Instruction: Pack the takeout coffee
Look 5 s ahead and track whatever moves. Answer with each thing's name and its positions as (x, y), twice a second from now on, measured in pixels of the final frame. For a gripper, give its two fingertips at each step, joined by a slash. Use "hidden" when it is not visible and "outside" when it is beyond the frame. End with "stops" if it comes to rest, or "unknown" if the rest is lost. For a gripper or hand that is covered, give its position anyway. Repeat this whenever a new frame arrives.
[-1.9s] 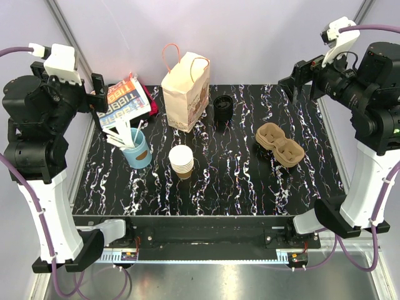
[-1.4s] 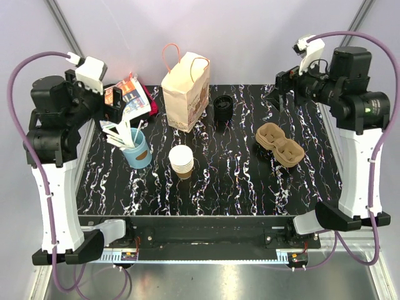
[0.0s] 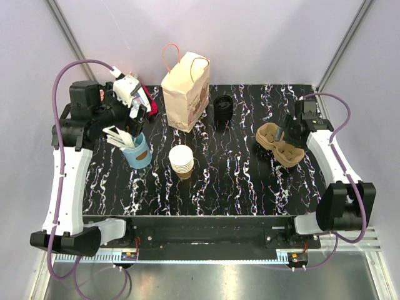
brown pulp cup carrier: (280, 144) (280, 144) (280, 144) (280, 144) (280, 144) (280, 142) (283, 136) stops
stack of brown pulp cup carriers: (280, 146) (280, 146) (280, 146) (280, 146) (280, 145) (280, 144) (283, 139) stops
robot's left gripper: (128, 107)/(148, 121) (130, 107)/(150, 122) (131, 108)/(151, 122) (133, 109)/(152, 123) (133, 110)/(152, 125) (134, 112)/(153, 127) (134, 115)/(153, 130) (139, 119)/(157, 135) (161, 130)/(175, 147) (168, 135)/(180, 151) (169, 139)/(180, 154)
robot's right gripper: (278, 140)/(295, 145) (276, 142)/(291, 149) (274, 139)/(288, 148) (275, 138)/(287, 145) (275, 137)/(286, 143) (277, 136)/(286, 140) (279, 123)/(289, 126) (277, 113)/(290, 115) (269, 114)/(282, 113) (266, 117)/(279, 116) (264, 120)/(277, 118)

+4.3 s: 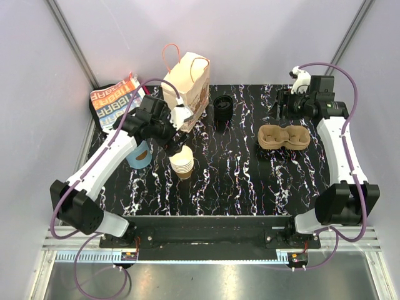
stack of paper cups: (181, 162) (181, 162) (181, 162) (179, 159) (175, 154) (164, 140) (157, 130) stops
robot's left gripper: (168, 133)/(181, 150) (168, 137)/(180, 153) (169, 141)/(179, 154) (172, 146)/(175, 150) (169, 144)/(171, 146) (155, 129)/(157, 131) (148, 121)/(151, 123) (139, 112)/(150, 118) (126, 84)/(146, 93) (166, 80)/(182, 98) (171, 74)/(181, 96)
robot's right gripper: (268, 114)/(281, 113) (266, 119)/(279, 116) (263, 121)/(276, 119) stops

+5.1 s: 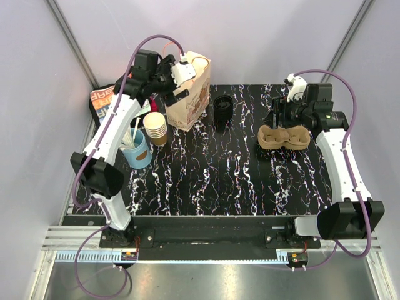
paper bag with orange handles: (186, 91) (186, 91) (186, 91) (186, 91) (186, 91) (186, 91) (184, 98) (189, 110) (195, 130) (197, 135) (197, 136)
robot's left gripper: (171, 74)/(181, 96) (174, 78)/(179, 99) (180, 84)/(182, 100) (181, 86)/(182, 98) (181, 90)/(182, 94) (186, 94)/(186, 95) (189, 99)/(189, 99) (194, 111)/(194, 112) (198, 130)/(198, 131) (197, 142)/(197, 148) (189, 122)/(193, 144)
robot's right gripper: (264, 121)/(278, 118) (263, 124)/(277, 121) (263, 123)/(277, 121) (263, 123)/(277, 121) (263, 123)/(277, 121) (263, 124)/(277, 122) (263, 123)/(277, 121) (264, 124)/(278, 122) (273, 128)/(289, 127) (276, 134)/(292, 133) (277, 137)/(291, 136)

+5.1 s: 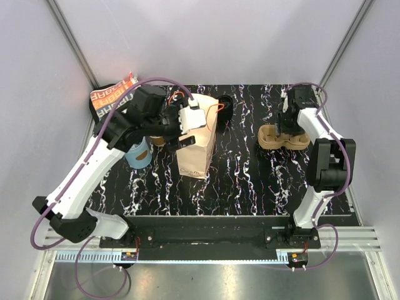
brown pulp cup carrier: (284, 136) (285, 136) (285, 136) (284, 134) (283, 129) (281, 125) (278, 131) (278, 132) (278, 132) (278, 120) (278, 97)
robot's left gripper: (187, 119)/(192, 142) (173, 111)/(182, 133) stops
robot's right gripper: (279, 136)/(293, 136) (281, 136)/(292, 135) (282, 136)/(290, 136) (282, 135)/(290, 135) (284, 129)/(291, 129) (275, 126)/(283, 125) (275, 133)/(282, 132) (273, 133)/(283, 133) (272, 132)/(283, 131) (273, 133)/(282, 132) (277, 118)/(285, 117)

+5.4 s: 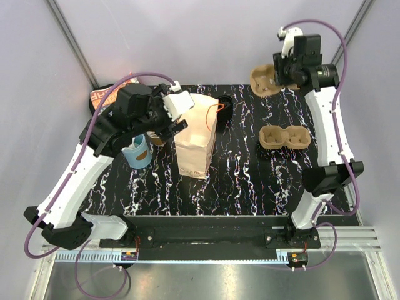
paper bag with orange handles: (196, 136) (196, 136) (196, 136) (196, 136) (196, 137) (197, 138) (197, 139) (197, 140) (197, 144) (197, 147) (195, 151)
brown pulp cup carrier: (278, 79) (241, 76) (214, 86) (206, 97) (207, 101) (207, 102) (205, 109) (203, 118) (199, 129) (197, 136) (195, 142)
robot's left gripper: (166, 104)/(179, 125) (149, 87)/(168, 107) (143, 85)/(164, 102) (152, 84)/(171, 100) (160, 91)/(177, 105) (162, 92)/(175, 100) (170, 95)/(173, 96) (170, 98)/(172, 99) stops
robot's right gripper: (276, 78)/(285, 76) (233, 67)/(242, 61) (207, 93)/(212, 85) (205, 101)/(210, 92) (205, 106)/(210, 98) (205, 108)/(210, 99) (203, 111)/(208, 103) (202, 118)/(206, 109) (200, 125)/(203, 116) (199, 130)/(202, 121) (197, 137)/(200, 129)

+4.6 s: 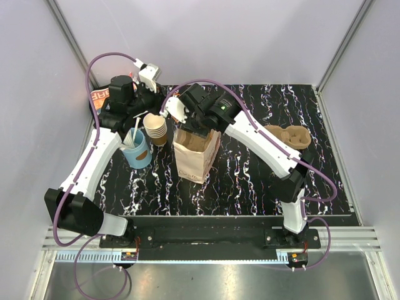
brown pulp cup carrier: (197, 136) (195, 142) (194, 145) (194, 147) (194, 148) (194, 149) (194, 150) (194, 155) stops
robot's right gripper: (199, 131)/(202, 123) (197, 138)/(200, 129) (195, 141)/(198, 133) (196, 142)/(200, 135) (196, 145)/(200, 138) (196, 147)/(201, 140) (196, 147)/(200, 140) (195, 150)/(202, 139) (193, 149)/(202, 135) (190, 138)/(199, 122) (195, 130)/(204, 112)

